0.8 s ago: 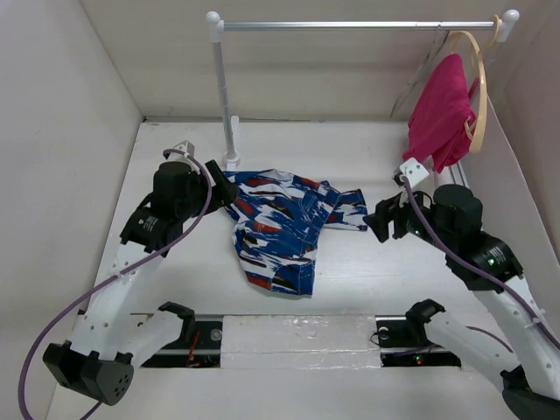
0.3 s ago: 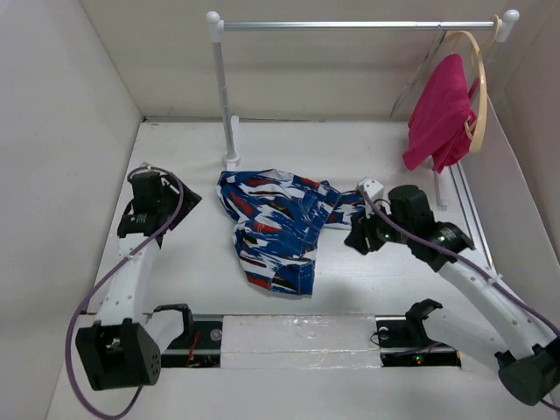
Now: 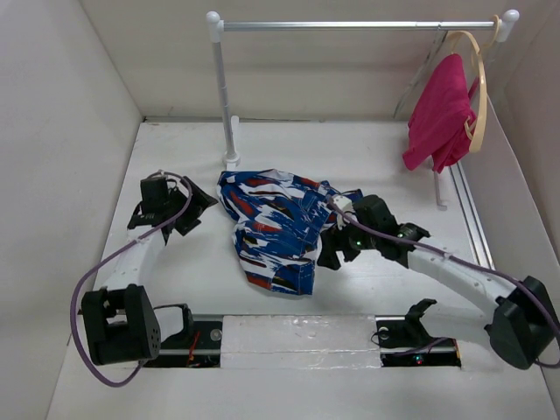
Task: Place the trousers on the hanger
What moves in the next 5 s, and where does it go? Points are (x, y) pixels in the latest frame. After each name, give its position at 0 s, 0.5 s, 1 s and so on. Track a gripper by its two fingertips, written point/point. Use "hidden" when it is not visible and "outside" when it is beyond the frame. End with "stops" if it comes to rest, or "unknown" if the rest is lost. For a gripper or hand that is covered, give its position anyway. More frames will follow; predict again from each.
blue patterned trousers: (282, 225) (282, 225) (282, 223) (255, 207) (280, 210) (301, 244) stops
robot's left gripper: (199, 220)/(216, 201) (214, 218)/(231, 202) (231, 219)/(244, 208) (217, 181)/(219, 180) (148, 100)/(180, 84) (191, 208)/(217, 193) (203, 216)/(229, 203) (205, 177)/(207, 176) (182, 189)/(206, 177) (216, 216)/(227, 212) (189, 162)/(191, 161)
robot's right gripper: (317, 262)/(332, 249) (303, 260)/(320, 251) (304, 244)/(306, 243) (290, 214)/(290, 214) (355, 170)/(355, 170) (393, 229)/(411, 229) (355, 237)/(371, 229) (359, 242)/(379, 236) (360, 240)/(380, 234) (352, 244)/(370, 236) (348, 240)/(367, 232)

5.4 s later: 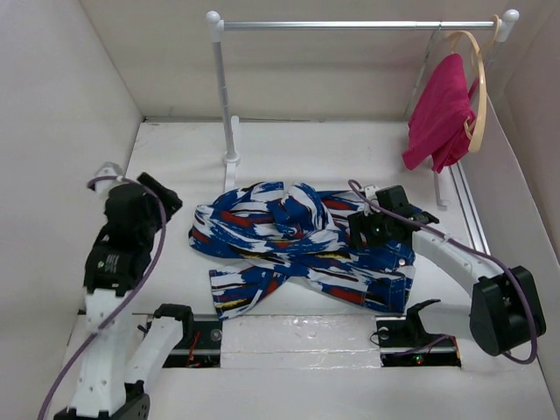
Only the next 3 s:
blue patterned trousers: (298, 245) (298, 245) (297, 247) (297, 238) (294, 232) (285, 237) (278, 240)
robot's left gripper: (155, 208)/(175, 192) (203, 225)/(221, 213) (206, 211)/(208, 210) (197, 200)/(200, 199) (178, 210)/(180, 208) (160, 253)/(187, 231) (202, 186)/(221, 174)
robot's right gripper: (350, 245)/(368, 239) (344, 236)/(362, 227) (290, 225)/(305, 210) (274, 209)/(274, 209) (289, 127)/(289, 127) (274, 166)/(293, 160) (357, 212)/(368, 211)

